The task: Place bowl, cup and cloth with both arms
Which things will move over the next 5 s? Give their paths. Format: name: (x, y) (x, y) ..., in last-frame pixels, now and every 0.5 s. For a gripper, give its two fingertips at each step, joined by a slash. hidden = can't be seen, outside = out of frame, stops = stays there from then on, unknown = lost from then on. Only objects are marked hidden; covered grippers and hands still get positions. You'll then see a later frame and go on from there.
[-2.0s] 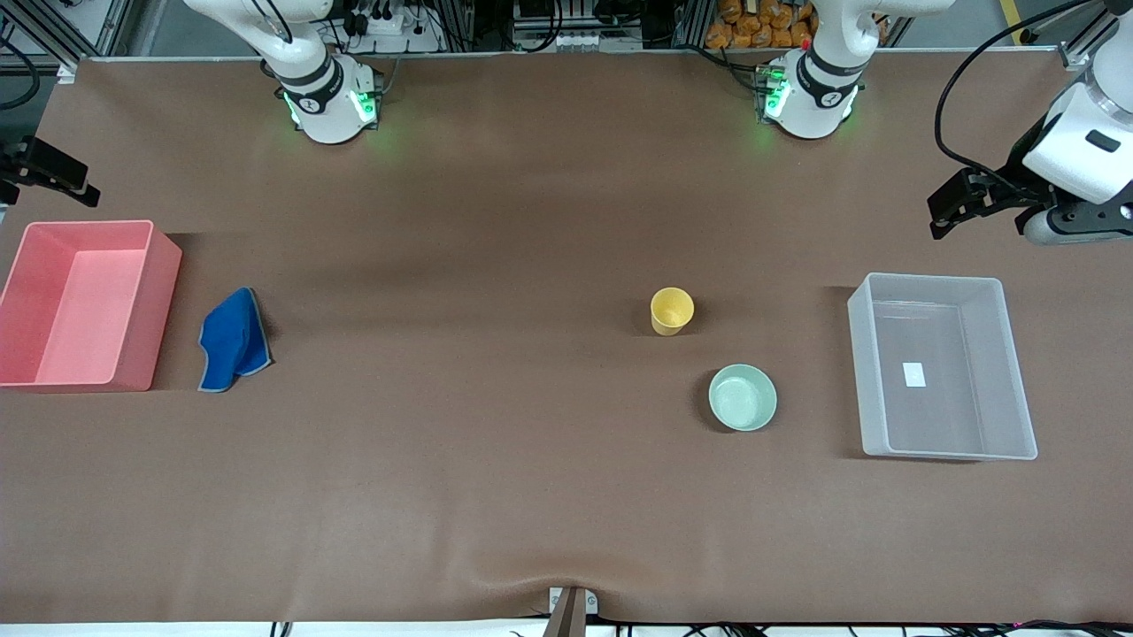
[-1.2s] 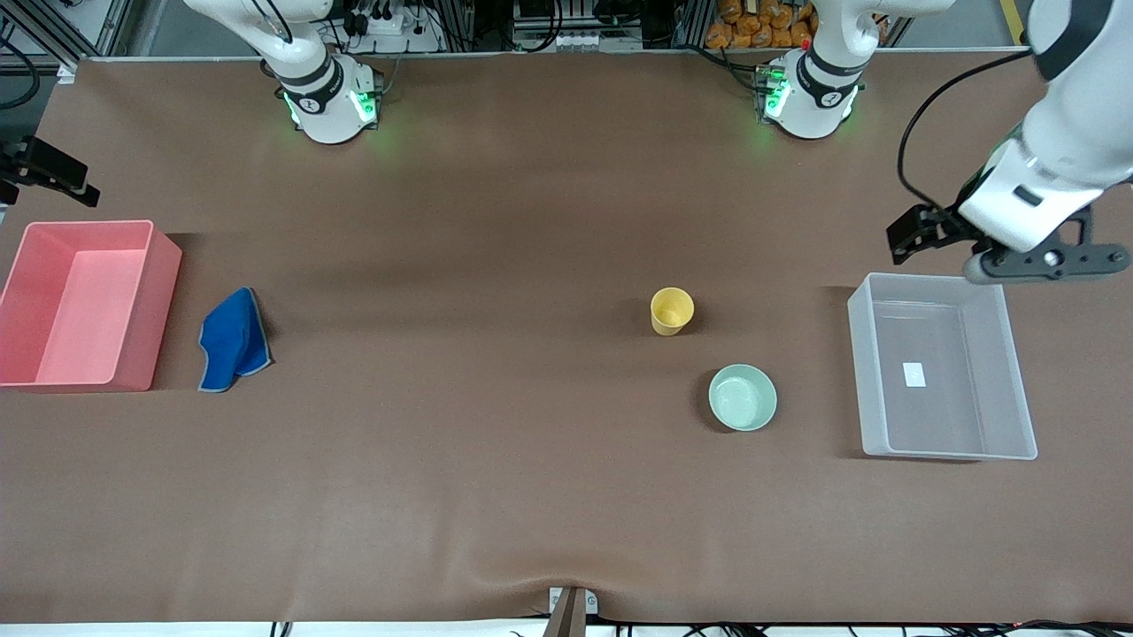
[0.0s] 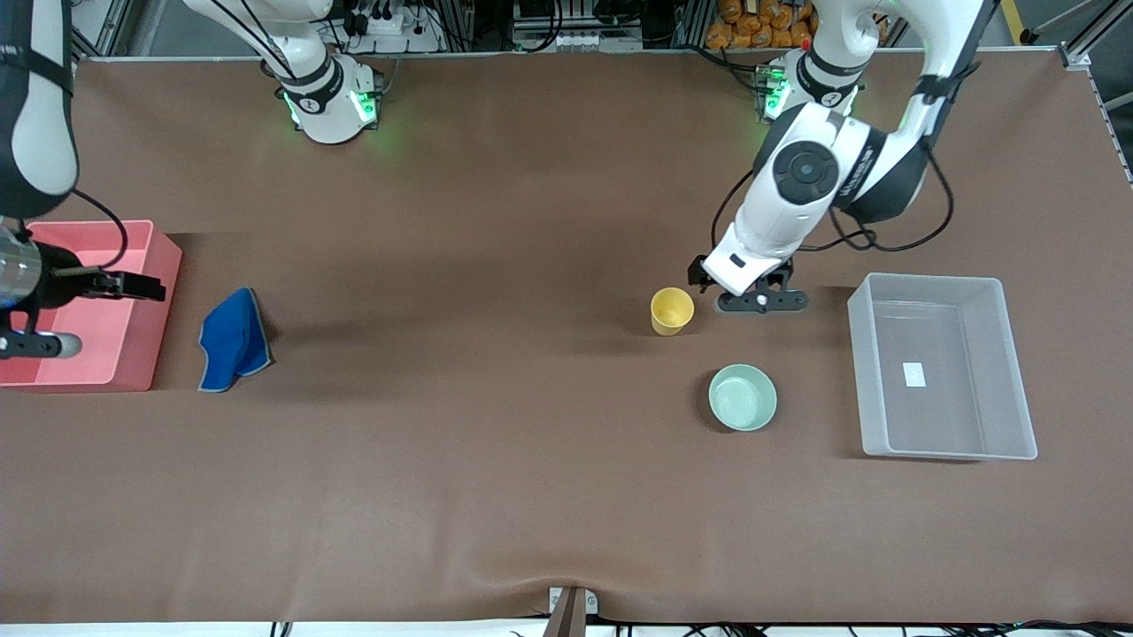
yellow cup: (671, 311) (669, 313) (670, 313) (687, 318) (760, 323) (867, 323) (920, 318) (909, 316) stops
blue cloth: (232, 340) (232, 340) (232, 340) (232, 340) (232, 340) (232, 340) (232, 340) (235, 345) (227, 341) (170, 304) (97, 273)
robot's left gripper: (701, 288)/(753, 287) (668, 298)/(715, 296) (674, 303)/(702, 301) (690, 313)/(691, 313) (775, 319)/(776, 319) (908, 326)/(909, 326) (949, 318)/(950, 318) (931, 319)/(932, 319) (918, 323)/(926, 324) (961, 320)/(1008, 324) (874, 323)/(928, 326)
robot's right gripper: (98, 293)/(161, 295) (120, 314)/(178, 317) (151, 348)/(207, 349) (178, 362)/(232, 360) (202, 339)/(252, 339) (211, 330)/(259, 330) (236, 329)/(250, 329) (241, 338)/(243, 338) (213, 328)/(215, 328) (150, 284)/(152, 284) (69, 251)/(72, 251)

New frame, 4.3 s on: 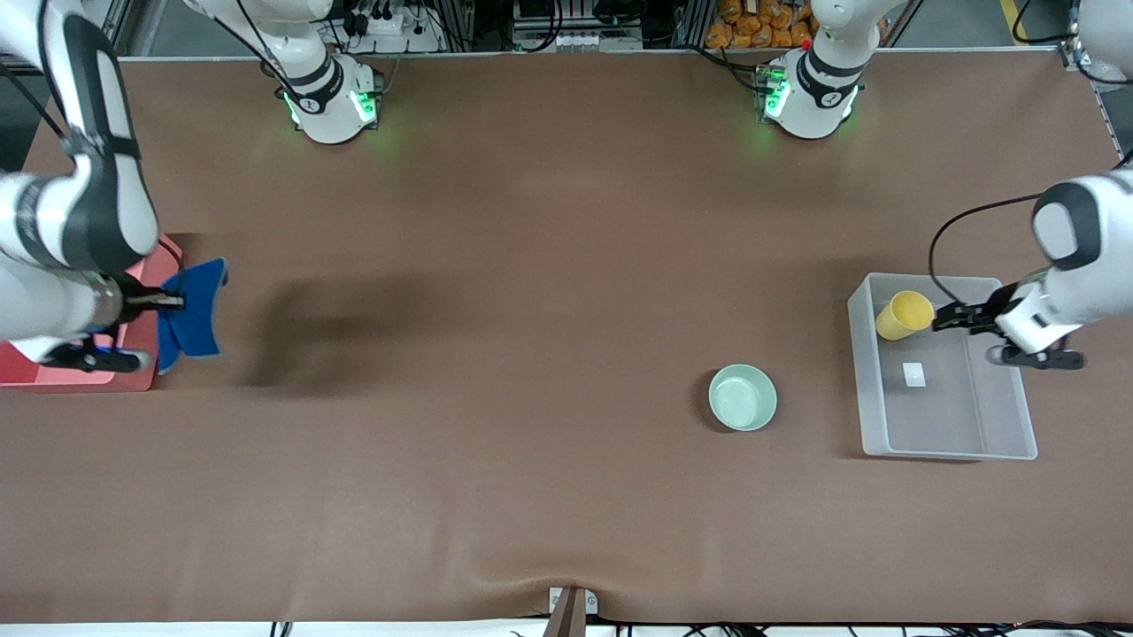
mint green bowl: (742, 398) (742, 398) (742, 398) (742, 398) (740, 390) (743, 389) (741, 391) (780, 405) (853, 399) (915, 394) (929, 394)
blue cloth: (191, 313) (127, 284) (34, 249) (14, 257) (42, 270) (59, 284) (69, 296) (86, 299) stops
robot's left gripper: (937, 328)/(969, 331) (931, 319)/(989, 324) (788, 334)/(837, 331) (755, 364)/(795, 354) (763, 380)/(793, 371) (764, 380)/(778, 376) (766, 385)/(768, 384) (806, 398)/(807, 397) (895, 400)/(897, 400) (951, 398)/(952, 398) (966, 405)/(968, 406)
robot's right gripper: (171, 297)/(174, 297) (103, 262)/(106, 262) outside outside (17, 255)/(20, 255) (36, 272)/(39, 272) (45, 281)/(52, 281) outside/(51, 306) (33, 330)/(89, 332) (97, 333)/(155, 337) (113, 299)/(175, 304)

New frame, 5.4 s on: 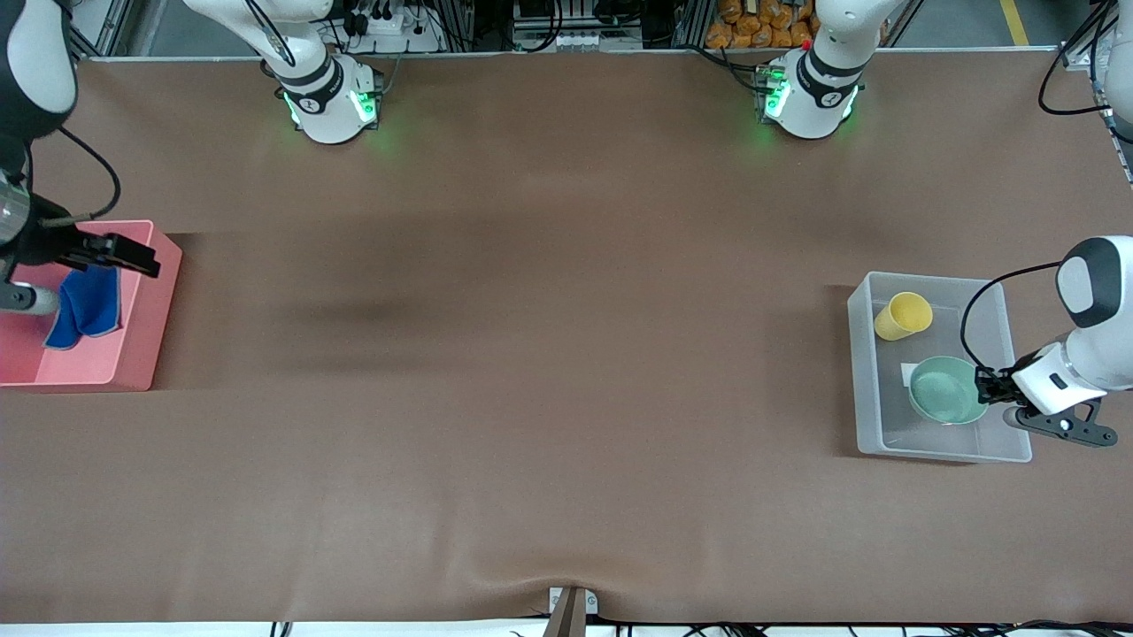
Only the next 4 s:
robot's left gripper: (984, 400)/(985, 400) (963, 397)/(965, 397) (978, 399)/(1012, 405) (983, 352)/(1050, 355) (980, 301)/(1059, 297) (967, 293)/(1046, 291) (959, 265)/(1039, 259) (954, 240)/(1033, 233) (961, 234)/(1035, 225)
robot's right gripper: (90, 268)/(156, 273) (48, 218)/(119, 223) (23, 213)/(90, 219) (11, 220)/(83, 222) (18, 221)/(91, 222) (40, 217)/(112, 215) stops

